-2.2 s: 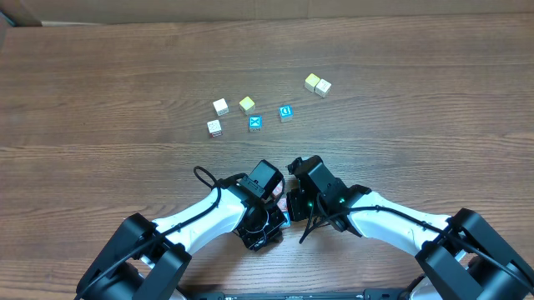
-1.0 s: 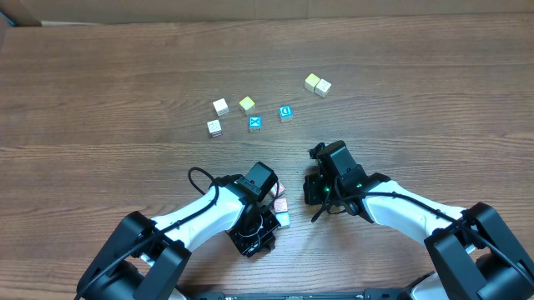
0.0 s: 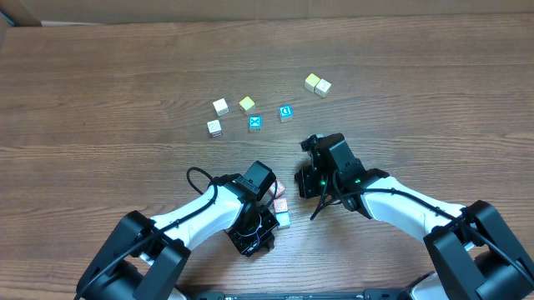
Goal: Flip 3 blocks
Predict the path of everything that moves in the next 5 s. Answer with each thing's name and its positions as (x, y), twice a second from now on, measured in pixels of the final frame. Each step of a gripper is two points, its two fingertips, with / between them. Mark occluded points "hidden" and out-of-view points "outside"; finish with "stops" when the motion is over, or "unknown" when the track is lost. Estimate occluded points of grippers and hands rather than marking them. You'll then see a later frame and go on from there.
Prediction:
robot's right gripper: (296, 176)/(296, 176) (287, 165)/(287, 165) (278, 165)/(278, 165) (274, 165)/(274, 165) (277, 172)/(277, 172) (275, 176)/(275, 176) (277, 179)/(277, 179) (279, 181)/(279, 181) (281, 184)/(281, 184) (281, 178)/(281, 178) (275, 170)/(275, 170)

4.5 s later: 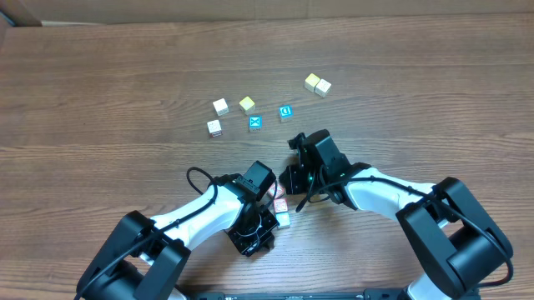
robot's right gripper: (281, 178)/(281, 178) (275, 170)/(275, 170) (271, 174)/(271, 174) (274, 177)/(274, 177) (274, 177)/(274, 177) (270, 177)/(270, 177) (271, 179)/(271, 179) stops

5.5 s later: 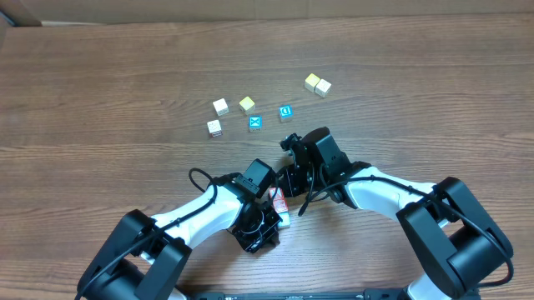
robot's left gripper: (276, 245)/(276, 245) (277, 244)/(277, 244) (279, 243)/(279, 243) (280, 242)/(280, 242) (274, 242)/(274, 242) (241, 232)/(241, 232) (201, 217)/(201, 217) (146, 224)/(146, 224) (89, 221)/(117, 222) (46, 222)/(116, 218) (46, 222)/(116, 218)
robot's right gripper: (273, 180)/(273, 180) (273, 180)/(273, 180) (272, 179)/(272, 179) (272, 179)/(272, 179) (276, 178)/(277, 177) (298, 166)/(301, 165) (332, 158)/(347, 156) (358, 163)/(382, 162) (395, 149)/(422, 142) (415, 150)/(476, 132) (414, 158)/(475, 141)

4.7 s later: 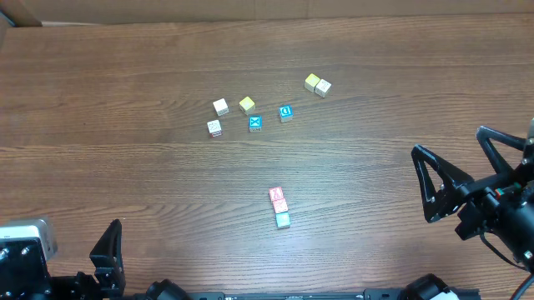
robot's right gripper: (415, 151)/(476, 133) (414, 158)/(474, 141) (407, 163)/(465, 144) (407, 163)/(465, 144) (395, 153)/(451, 136) (397, 158)/(442, 149) (396, 166)/(432, 161) (380, 171)/(420, 160) (379, 172)/(418, 166) stops

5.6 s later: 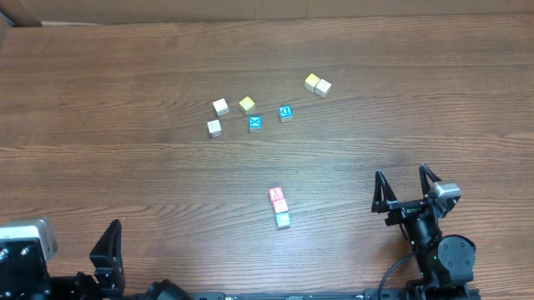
robot's left gripper: (46, 222)/(116, 218) (46, 222)/(116, 218) (41, 224)/(113, 218) (27, 211)/(91, 187) (99, 181)/(147, 166) (129, 167)/(171, 161) (139, 169)/(178, 162) (148, 176)/(186, 167) (154, 178)/(194, 172) (159, 176)/(200, 175) (159, 176)/(200, 175)

